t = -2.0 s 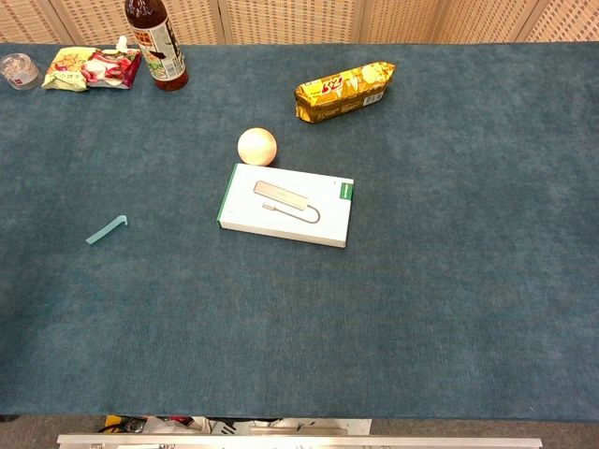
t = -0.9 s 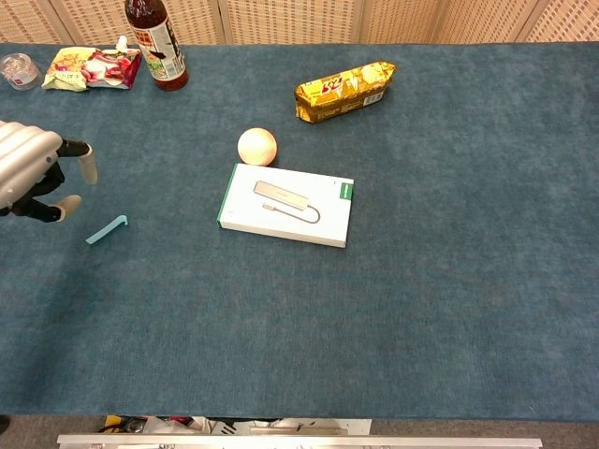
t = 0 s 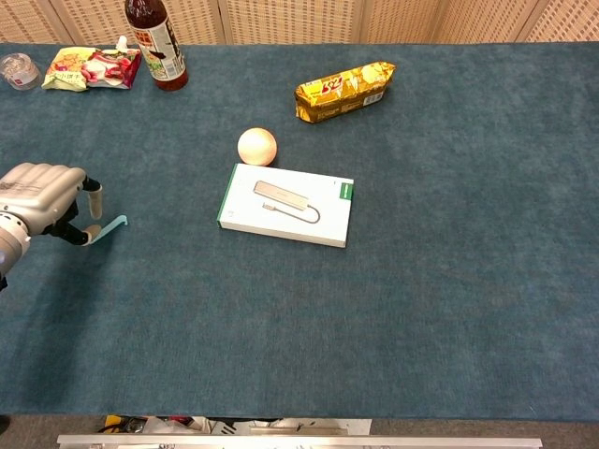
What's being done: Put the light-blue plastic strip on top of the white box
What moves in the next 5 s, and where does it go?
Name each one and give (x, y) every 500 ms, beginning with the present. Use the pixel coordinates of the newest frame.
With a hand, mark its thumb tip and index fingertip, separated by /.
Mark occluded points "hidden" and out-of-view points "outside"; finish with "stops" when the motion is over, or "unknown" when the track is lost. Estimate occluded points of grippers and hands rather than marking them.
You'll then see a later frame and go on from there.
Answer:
light-blue plastic strip: (107, 229) (107, 229) (107, 229) (107, 228) (108, 228) (107, 226) (122, 221) (175, 207) (224, 207) (251, 210) (262, 206)
left robot hand: (98, 228)/(96, 217) (104, 232)/(97, 220) (105, 234)/(98, 223) (102, 238)/(97, 227) (107, 238)/(102, 227) (108, 231)/(105, 224) (122, 224)/(121, 218) (174, 210)/(173, 204) (221, 210)/(220, 203) (248, 213)/(244, 207) (259, 214)/(250, 206)

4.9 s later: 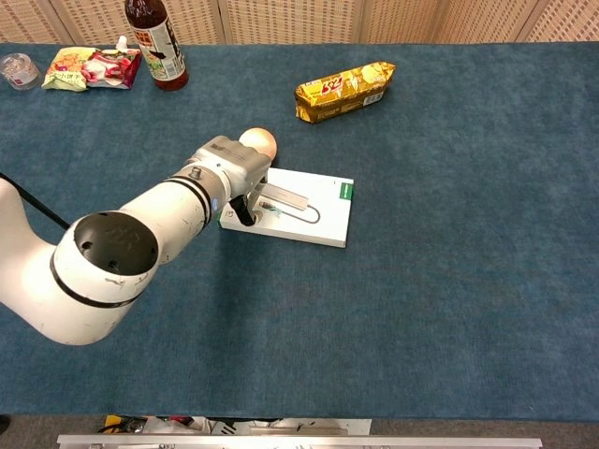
light-blue plastic strip: (262, 207) (261, 205) (264, 197) (266, 196) (271, 197) (276, 198) (280, 201) stops
left robot hand: (258, 216)/(250, 208) (261, 207)/(252, 200) (264, 200)/(256, 192) (267, 199)/(260, 190) (274, 203)/(268, 190) (283, 203)/(273, 190) (287, 207)/(276, 192) (303, 202)/(281, 177) (254, 181)/(267, 135) (187, 144)/(212, 88) (60, 129)/(67, 59)

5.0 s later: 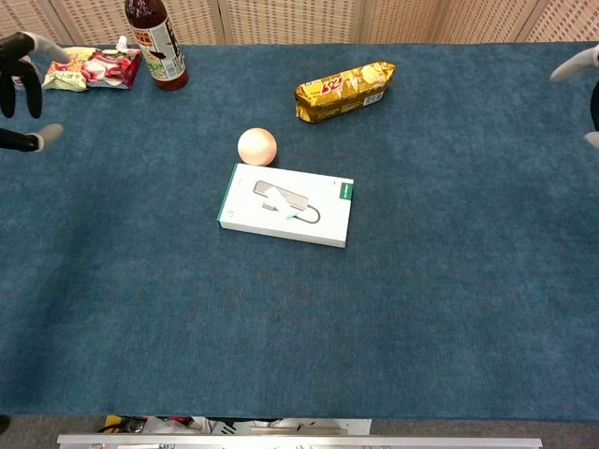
light-blue plastic strip: (281, 203) (281, 203) (281, 203) (281, 203) (281, 203) (281, 203) (280, 203) (280, 205) (281, 209) (283, 213) (284, 215)
right robot hand: (587, 137)/(553, 79) (459, 114)/(397, 101) (390, 140)/(344, 140) (343, 167)/(312, 177) (324, 189)/(301, 201) (308, 198)/(288, 209) (308, 207)/(289, 217) (309, 212)/(292, 224) (314, 218)/(297, 228) (319, 225)/(300, 234) (317, 226)/(297, 234)

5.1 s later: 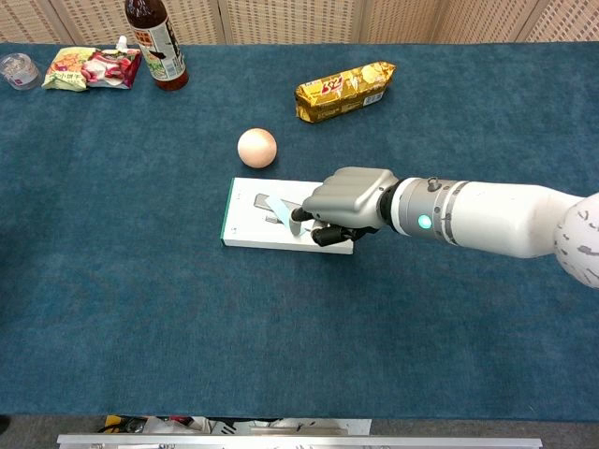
light-blue plastic strip: (285, 215) (285, 215) (286, 216) (288, 216) (289, 216) (290, 216) (292, 216) (296, 214) stops
right robot hand: (316, 226)/(296, 234) (318, 230)/(299, 238) (322, 220)/(302, 229) (330, 224)/(310, 233) (330, 225)/(309, 233) (324, 229)/(304, 237) (328, 230)/(308, 238) (335, 226)/(315, 234) (347, 207)/(322, 216) (484, 139)/(447, 137) outside

